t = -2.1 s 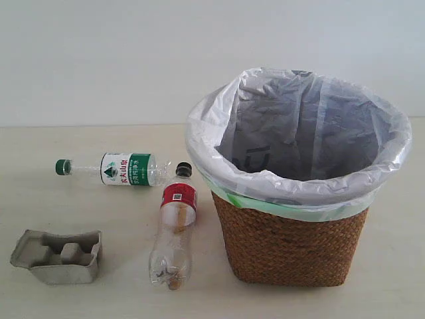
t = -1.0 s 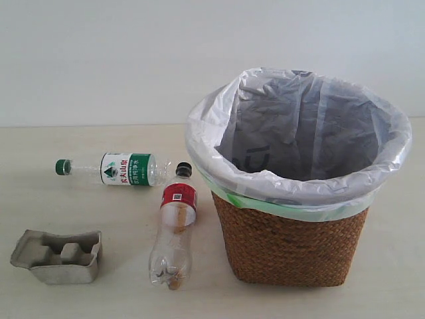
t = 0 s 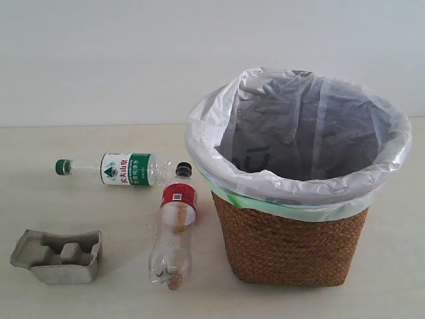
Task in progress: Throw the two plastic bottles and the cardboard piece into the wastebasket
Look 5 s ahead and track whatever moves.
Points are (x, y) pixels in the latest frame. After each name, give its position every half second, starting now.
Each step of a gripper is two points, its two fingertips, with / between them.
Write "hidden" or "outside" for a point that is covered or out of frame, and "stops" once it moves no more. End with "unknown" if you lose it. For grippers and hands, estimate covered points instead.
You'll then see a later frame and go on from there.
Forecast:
green-label water bottle: (114, 169) (114, 169) (114, 169) (114, 169) (114, 169) (114, 169) (118, 167) (114, 137) (85, 60) (60, 10) hidden
robot's left gripper: outside outside/(8, 142) (24, 125)/(36, 184) (55, 132)/(62, 186) (68, 142)/(68, 194) (74, 138)/(75, 188) (75, 136)/(77, 185) (65, 157)/(68, 174) (34, 88)/(50, 105) outside outside

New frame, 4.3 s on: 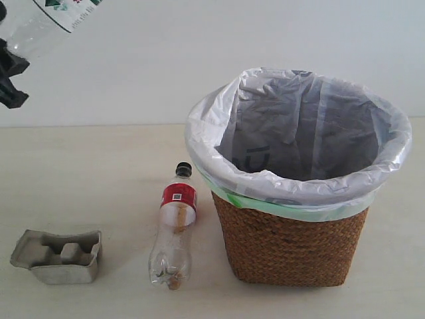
green-label water bottle: (60, 10) hidden hidden hidden hidden hidden (108, 149) (118, 153) (126, 157) (110, 153) hidden
robot's left gripper: (4, 48)/(24, 67) outside outside outside outside outside/(22, 13) (29, 106)/(68, 124) (107, 119)/(134, 138) (132, 140)/(154, 157) (113, 144)/(133, 157) outside

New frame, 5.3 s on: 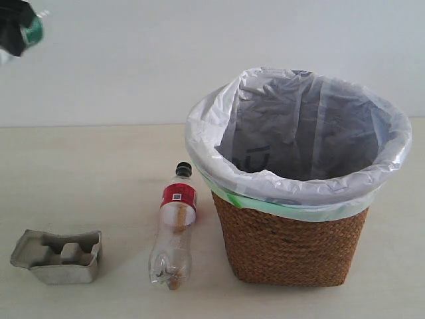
green-label water bottle: (3, 44) (229, 126) (312, 169) (315, 178) stops
red-label cola bottle: (175, 229) (175, 229) (175, 229) (175, 229) (175, 229) (175, 229) (176, 229) (171, 218) hidden (86, 66) (173, 109)
robot's left gripper: outside/(24, 50) (179, 14)/(233, 2) (145, 35)/(193, 44) (106, 146)/(149, 159) (140, 209)/(180, 216) (156, 220)/(194, 224) (159, 234)/(197, 237) (167, 230)/(191, 232) outside/(5, 106) outside outside

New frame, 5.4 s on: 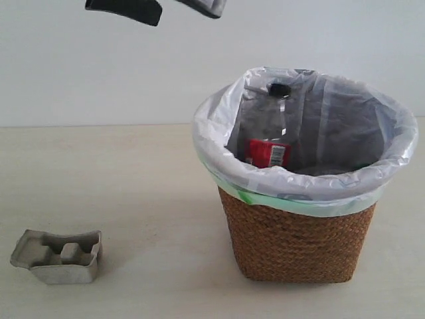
red-label cola bottle: (268, 156) (254, 167) stops
grey cardboard tray piece: (58, 257) (58, 257) (58, 257) (58, 255) (50, 233) (35, 158) (112, 93) (189, 28) (271, 175) hidden hidden
robot's left gripper: (160, 17)/(221, 6) (87, 99)/(121, 118) (48, 222)/(42, 267) (76, 229)/(64, 290) (56, 245)/(50, 266) outside outside (172, 16)/(201, 59) (152, 9)/(199, 80) (24, 56)/(90, 86) (27, 64)/(36, 67)

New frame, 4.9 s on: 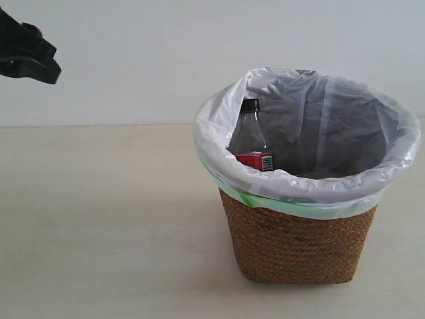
robot's left gripper: (19, 65)/(52, 75) outside outside outside outside outside outside outside outside stops

